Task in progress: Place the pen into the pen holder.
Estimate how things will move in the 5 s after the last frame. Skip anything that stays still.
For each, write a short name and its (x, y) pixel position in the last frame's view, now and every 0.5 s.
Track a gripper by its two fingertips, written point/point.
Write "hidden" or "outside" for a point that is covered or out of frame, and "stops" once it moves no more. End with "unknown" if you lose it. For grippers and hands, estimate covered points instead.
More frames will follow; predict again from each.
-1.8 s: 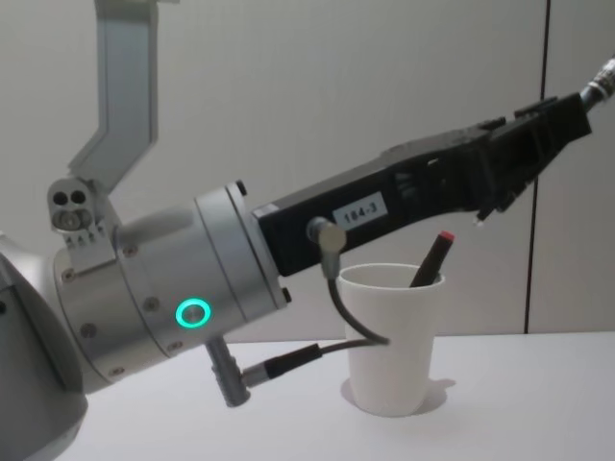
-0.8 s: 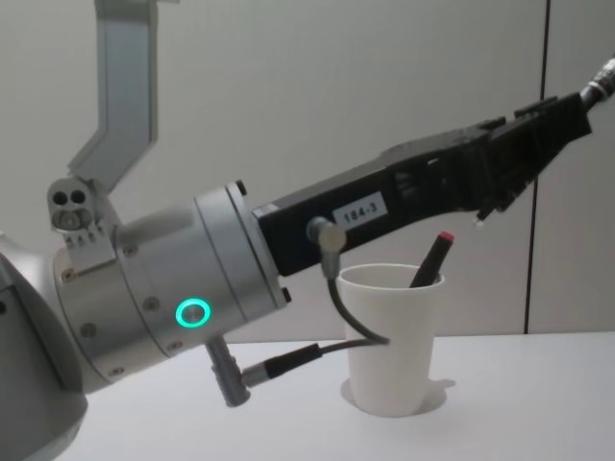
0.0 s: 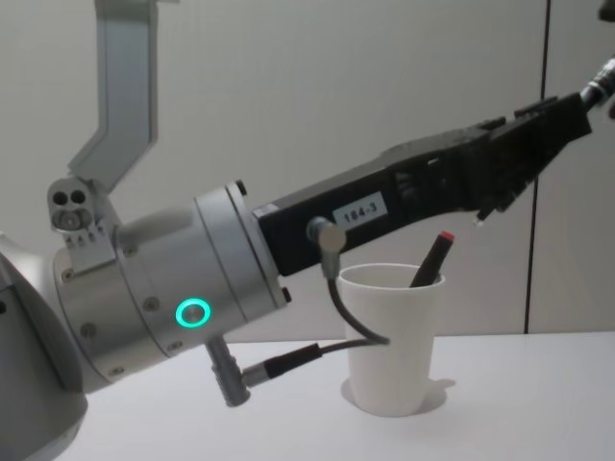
black pen with silver tip: (553, 134) (553, 134) (553, 134) (553, 134) (553, 134) (553, 134) (553, 134) (552, 133) (564, 133) (584, 135) (604, 136)
left gripper: (581, 114)/(554, 112) (581, 114)/(554, 112) (581, 114)/(554, 112) (581, 114)/(554, 112) (581, 114)/(554, 112) (581, 114)/(554, 112) (592, 113)/(550, 113) (609, 111)/(536, 115) (613, 109)/(526, 117) (613, 109)/(522, 117) (613, 109)/(519, 118)
right gripper: (613, 106)/(604, 10) (593, 113)/(574, 9) (590, 117)/(569, 12) (591, 115)/(571, 13) (584, 102)/(570, 29) (580, 88)/(576, 49) (579, 84)/(578, 57) (579, 84)/(578, 57) (587, 90)/(586, 64) (598, 100)/(598, 77) (610, 110)/(610, 90)

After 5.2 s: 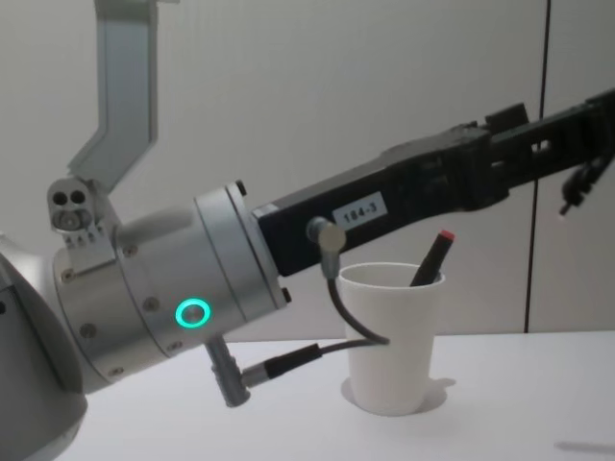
black pen with silver tip: (612, 136) (578, 100) (529, 98) (483, 116) (442, 137) (404, 165) (397, 189) (398, 213) (396, 283) (395, 325) (395, 325)
right gripper: (613, 114)/(613, 95) (574, 83)/(579, 65) (517, 87)/(524, 74) (467, 106)/(477, 95) (426, 127)/(437, 116) (385, 157)/(402, 144) (384, 181)/(404, 170) (386, 205)/(406, 193) (376, 220)/(422, 197) (371, 230)/(450, 195) (411, 186)/(502, 161)

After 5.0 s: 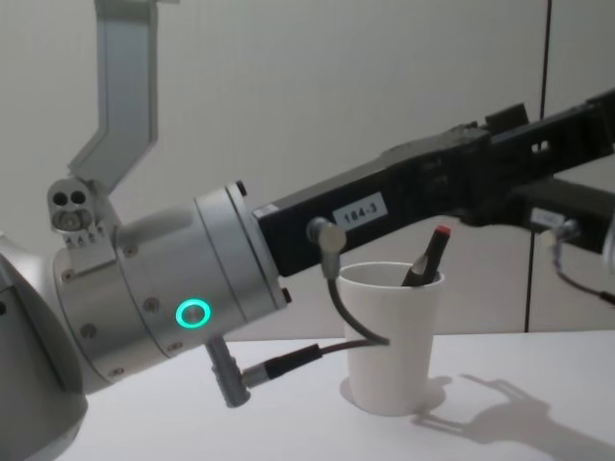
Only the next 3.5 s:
left gripper: (613, 109)/(518, 118) (613, 109)/(518, 118) (594, 146)/(486, 148) (542, 180)/(434, 173) (470, 212)/(370, 195) (397, 243)/(307, 218) (334, 244)/(244, 213) (310, 243)/(219, 210)
right gripper: (411, 186)/(502, 161) (477, 132)/(555, 121) (497, 152)/(583, 144) (510, 183)/(599, 174) (520, 221)/(607, 208) (530, 258)/(613, 242) stops

